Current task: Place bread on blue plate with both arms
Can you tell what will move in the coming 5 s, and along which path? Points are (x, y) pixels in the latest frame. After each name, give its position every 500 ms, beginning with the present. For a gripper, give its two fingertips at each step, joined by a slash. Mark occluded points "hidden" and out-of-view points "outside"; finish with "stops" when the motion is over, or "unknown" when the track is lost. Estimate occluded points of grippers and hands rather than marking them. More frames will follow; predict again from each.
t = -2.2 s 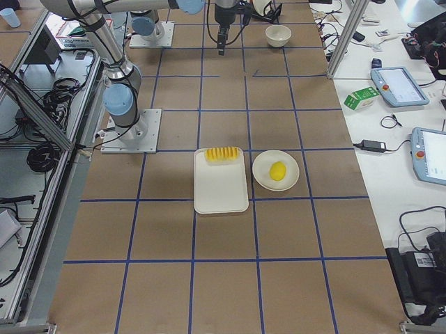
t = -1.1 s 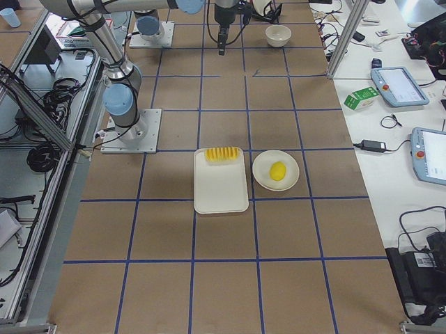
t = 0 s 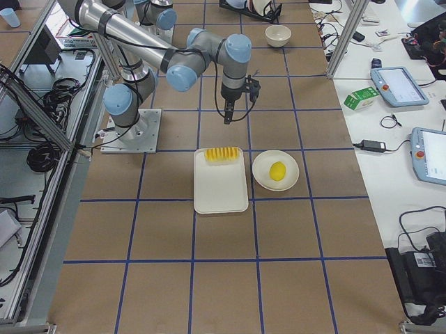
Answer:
ridged yellow bread: (222, 154) (222, 154) (222, 154) (222, 154) (222, 153) (222, 153) (223, 150) (228, 129) (232, 110) (234, 94) (236, 83)
robot's left gripper: outside outside outside outside outside outside outside outside outside (234, 38)/(234, 38) (231, 56)/(231, 56)
robot's right gripper: (229, 113)/(228, 130) (232, 137)/(232, 154) (230, 143)/(230, 160) (228, 144)/(227, 160) (226, 145)/(226, 160) (226, 151)/(226, 156) (227, 148)/(227, 150) (231, 132)/(231, 134) (237, 106)/(237, 108) (239, 90)/(239, 91) (241, 78)/(241, 80)

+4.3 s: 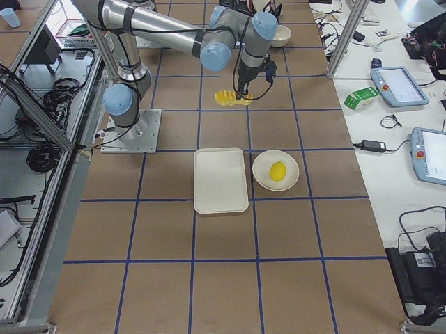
ridged yellow bread: (233, 98) (235, 87) (237, 76) (239, 67) (238, 66) (234, 69) (231, 71) stops
robot's left gripper: (234, 26)/(234, 26) (232, 51)/(232, 51) (232, 57)/(233, 59) (241, 29)/(246, 34) outside/(241, 1) outside outside stops
robot's right gripper: (238, 94)/(238, 96) (240, 82)/(240, 84) (243, 70)/(243, 72) (243, 65)/(243, 66) (241, 65)/(241, 66) (238, 68)/(238, 69) (235, 69)/(235, 71) (235, 66)/(235, 73) (239, 60)/(239, 71) (245, 57)/(243, 70) (236, 52)/(231, 66)

